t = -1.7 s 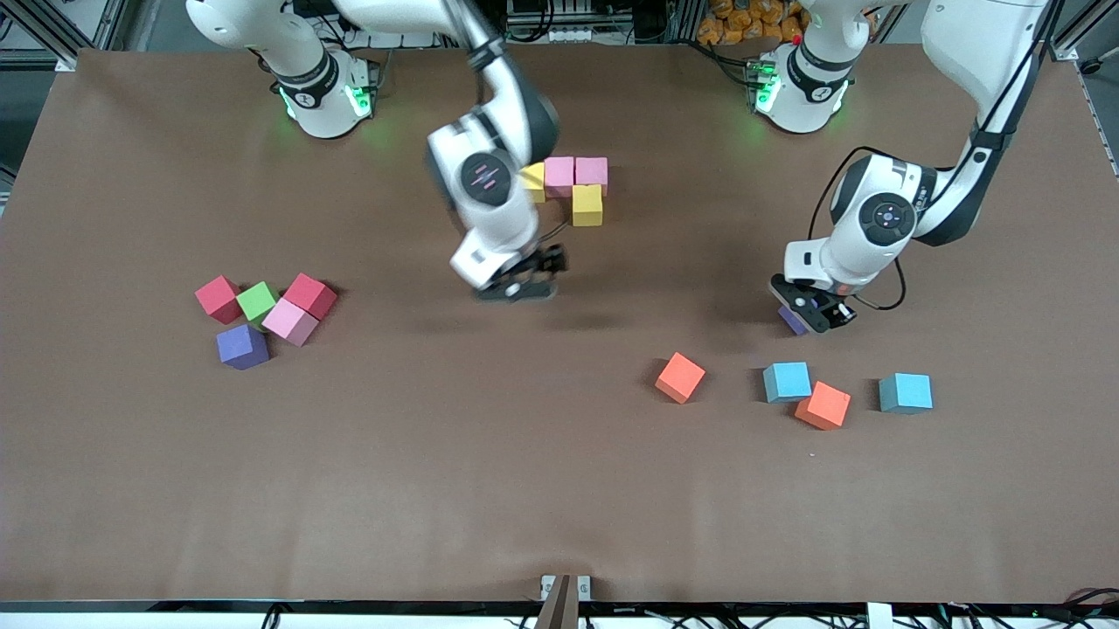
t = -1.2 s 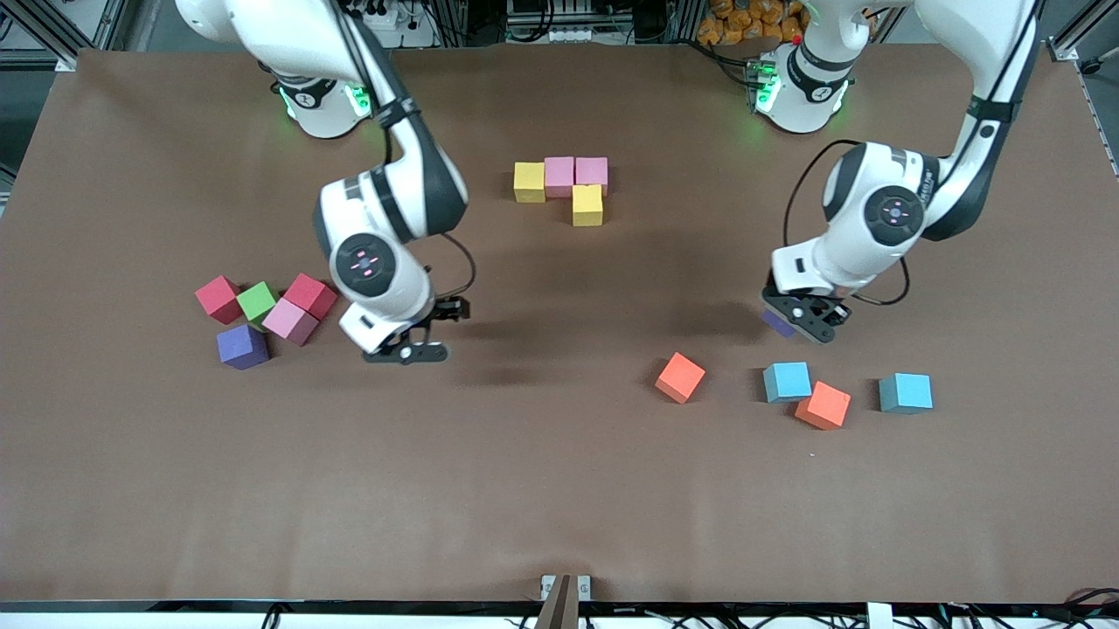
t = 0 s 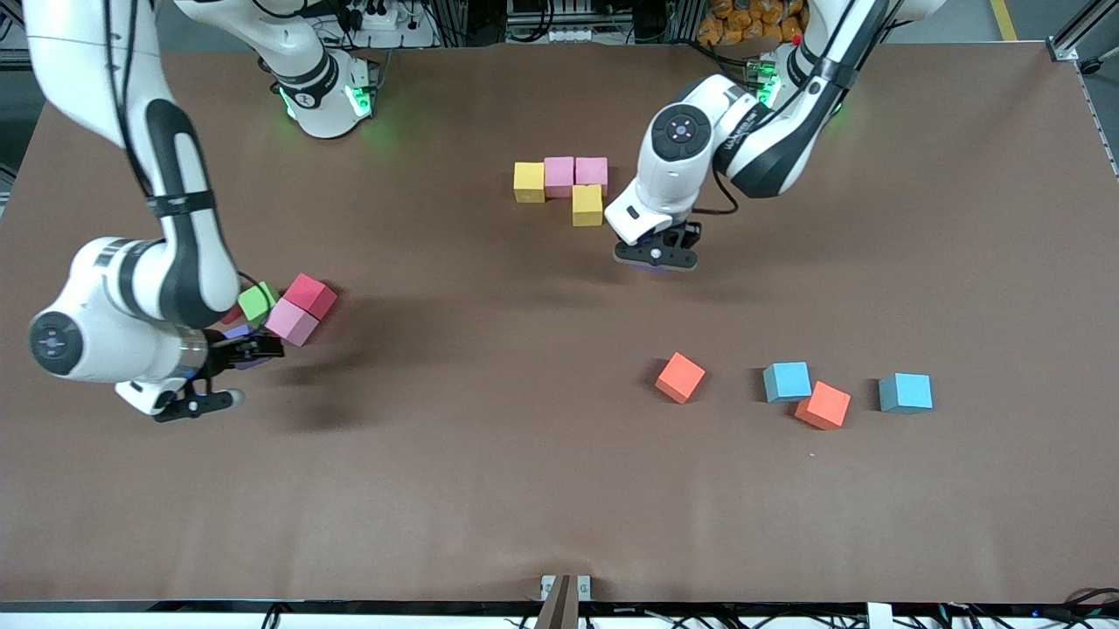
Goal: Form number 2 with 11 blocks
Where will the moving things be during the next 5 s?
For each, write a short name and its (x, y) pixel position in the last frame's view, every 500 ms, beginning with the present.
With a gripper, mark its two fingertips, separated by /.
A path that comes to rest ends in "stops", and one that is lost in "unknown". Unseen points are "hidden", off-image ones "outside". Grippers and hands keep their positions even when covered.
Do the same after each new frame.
purple block 1: (652, 253) hidden hidden hidden hidden hidden hidden (591, 232) stops
purple block 2: (243, 346) (243, 346) (243, 346) (243, 347) (243, 349) (260, 355) (296, 362) (356, 355) (390, 353) hidden hidden
robot's left gripper: (636, 247)/(666, 251) (610, 227)/(638, 225) (595, 227)/(623, 224) (588, 233)/(615, 229) (580, 231)/(607, 228) (578, 230)/(605, 227) (578, 230)/(604, 227) (577, 231)/(603, 228) (570, 232)/(610, 228) (559, 232)/(604, 229) (588, 257)/(638, 253)
robot's right gripper: (234, 362)/(281, 352) (212, 364)/(255, 348) (212, 362)/(252, 344) (215, 356)/(254, 339) (229, 352)/(252, 341) (227, 364)/(250, 351) (280, 365)/(305, 354) (340, 354)/(365, 342) (379, 351)/(402, 337) (393, 345)/(416, 331) (457, 319)/(476, 301)

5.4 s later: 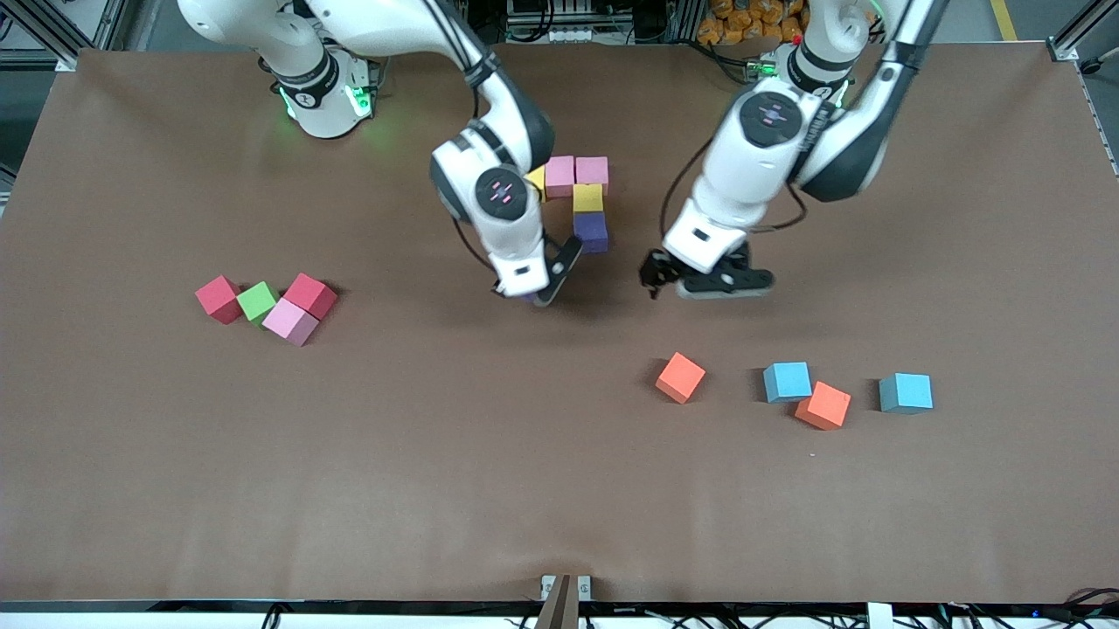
robot's left gripper: (651, 295)/(703, 292) (728, 315)/(783, 317) (748, 321)/(802, 328) (772, 324)/(822, 348) (795, 339)/(830, 381) (797, 361)/(818, 408) (803, 367)/(817, 415) (791, 361)/(803, 408) (788, 355)/(800, 401) stops
robot's right gripper: (515, 288)/(528, 266) (537, 264)/(543, 241) (544, 252)/(548, 230) (551, 244)/(554, 222) (553, 243)/(556, 221) (556, 243)/(558, 221) (559, 244)/(562, 222) (561, 244)/(564, 222) (563, 256)/(568, 217) (563, 252)/(568, 212) (551, 248)/(558, 207)

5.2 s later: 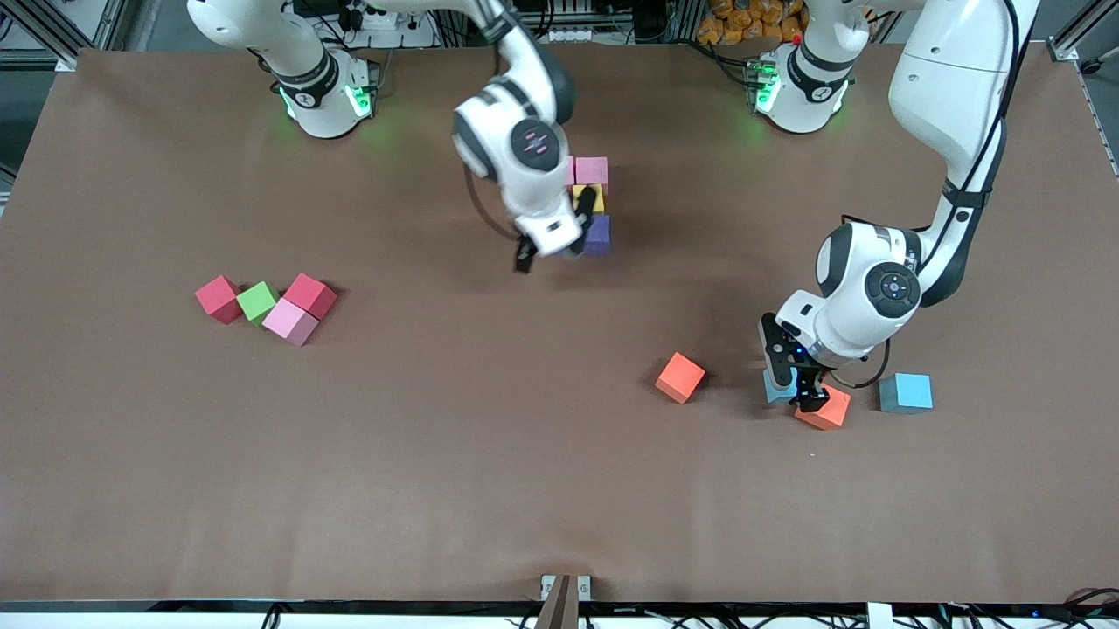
light blue block: (787, 381) (786, 382) (777, 383) (744, 358) (669, 303) (586, 246) (558, 236) (539, 234) (529, 228) (519, 224) (519, 226)
robot's left gripper: (783, 358)/(794, 403) (780, 361)/(791, 404) (777, 374)/(784, 402) (741, 352)/(750, 380) (656, 286)/(667, 314) (577, 228)/(590, 255) (546, 224)/(557, 250) (527, 221)/(535, 245) (522, 215)/(528, 239) (511, 213)/(514, 236) (508, 214)/(510, 236)
robot's right gripper: (528, 263)/(540, 220) (423, 318)/(452, 276) (303, 358)/(344, 322) (224, 355)/(261, 319) (192, 344)/(227, 310) (196, 318)/(227, 285) (196, 306)/(227, 274) (196, 308)/(227, 276) (197, 307)/(228, 276) (209, 303)/(229, 284) (206, 312)/(223, 293)

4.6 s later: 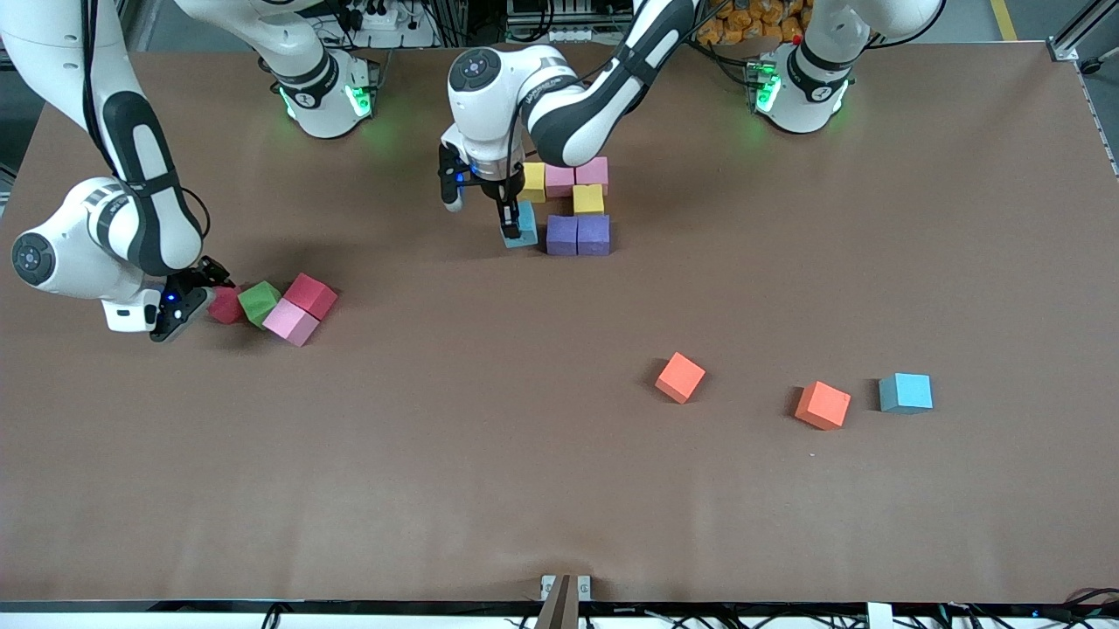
red block 1: (224, 304) (229, 316) (234, 328) (250, 337) (275, 339) (301, 338) (328, 336) (354, 332) (364, 333) (374, 332) (398, 331)
green block: (261, 304) (268, 317) (275, 330) (275, 332) hidden hidden hidden hidden hidden hidden hidden
pink block: (290, 321) (301, 325) (311, 328) (313, 328) (313, 328) (313, 328) (313, 328) hidden hidden (313, 328) (313, 328)
robot's right gripper: (209, 303)/(229, 284) (202, 315)/(219, 296) (212, 330)/(228, 309) (223, 338)/(240, 317) (259, 340)/(279, 321) (275, 338)/(296, 320) (310, 333)/(332, 317) (340, 328)/(364, 315) (352, 327)/(377, 318) (360, 325)/(386, 320) (377, 325)/(402, 322)

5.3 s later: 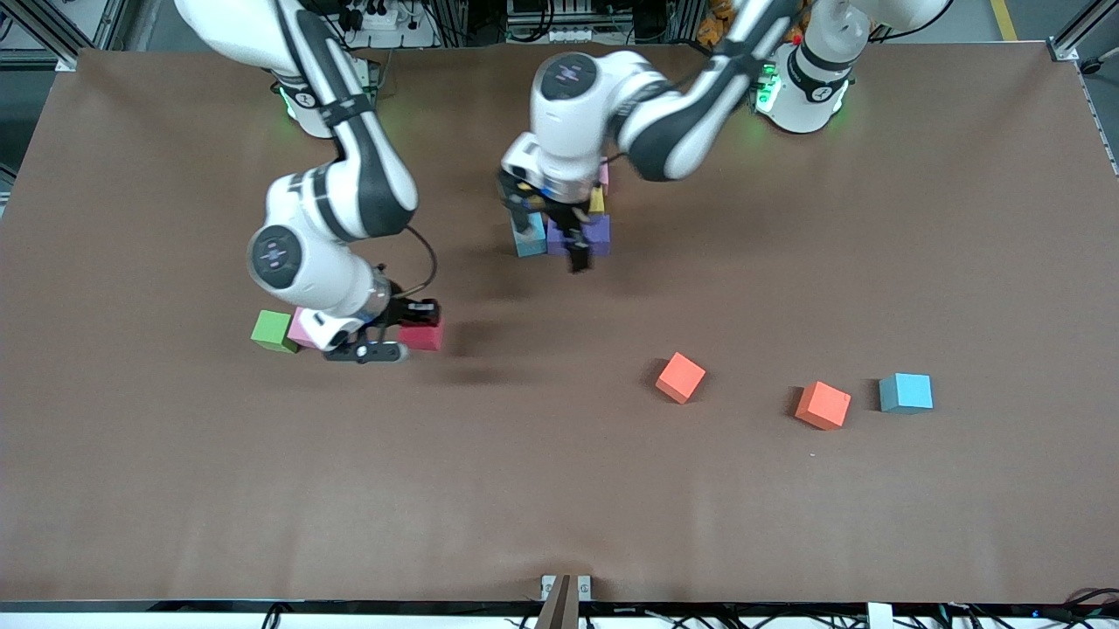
red block 1: (420, 332) (492, 309) (525, 289) (533, 279) (533, 277) (531, 271) (530, 266) stops
robot's left gripper: (560, 230)/(577, 270) (666, 290)/(703, 329) (673, 303)/(723, 330) (662, 318)/(714, 338) (655, 330)/(708, 346) (651, 344)/(705, 359) (649, 354)/(700, 369) (650, 364)/(701, 377) (652, 369)/(703, 382) (652, 378)/(702, 391) (649, 379)/(699, 393)
robot's right gripper: (409, 322)/(435, 321) (479, 298)/(503, 298) (514, 279)/(538, 278) (521, 272)/(545, 270) (521, 270)/(545, 268) (521, 265)/(544, 263) (519, 258)/(542, 257) (520, 255)/(543, 255) (521, 253)/(544, 252) (508, 248)/(549, 248) (504, 258)/(545, 260)

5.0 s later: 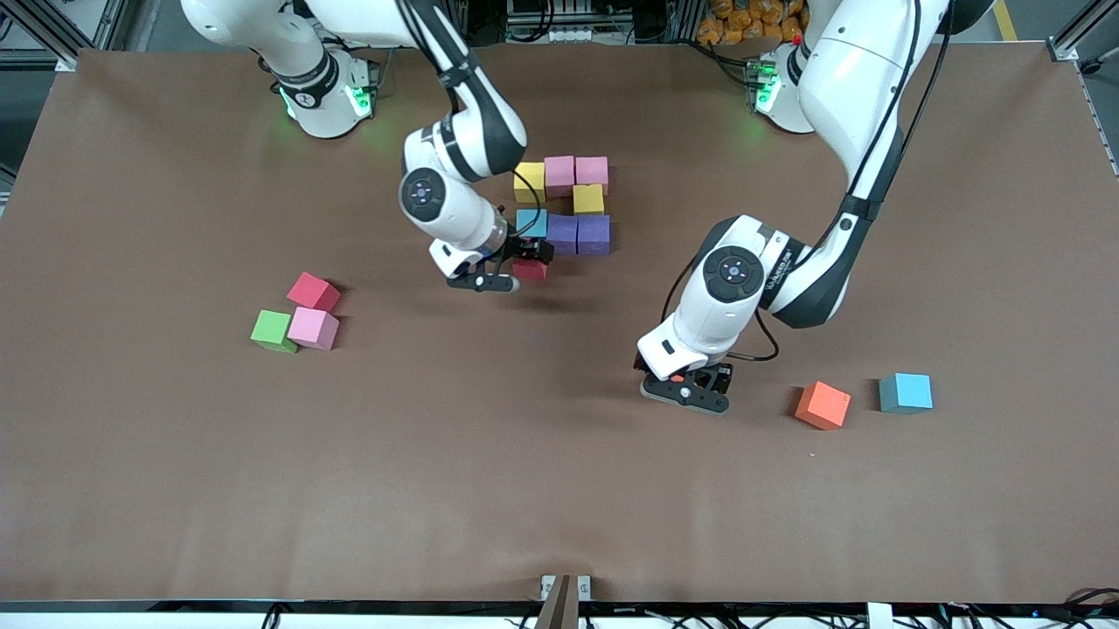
green block: (274, 332) (274, 332) hidden (274, 332) (275, 332) (276, 333) (277, 333) (278, 333) (277, 330) (275, 333) (264, 352)
orange block: (680, 377) (680, 377) (680, 377) (680, 377) (678, 377) (658, 369) (639, 361) (616, 350) (582, 327) (557, 305) (540, 296)
robot's left gripper: (649, 379)/(698, 392) (658, 381)/(706, 400) (658, 379)/(705, 398) (657, 374)/(703, 394) (657, 371)/(702, 389) (656, 370)/(693, 384) (638, 373)/(669, 383) (593, 352)/(624, 357) (559, 331)/(590, 332) (537, 303)/(568, 304) (526, 297)/(557, 299)
robot's right gripper: (505, 257)/(546, 259) (439, 285)/(484, 282) (342, 320)/(385, 298) (276, 341)/(308, 305) (247, 354)/(268, 312) (260, 353)/(275, 311) (272, 346)/(285, 304) (274, 347)/(286, 305) (274, 344)/(286, 302) (278, 343)/(286, 315) (254, 365)/(264, 339)

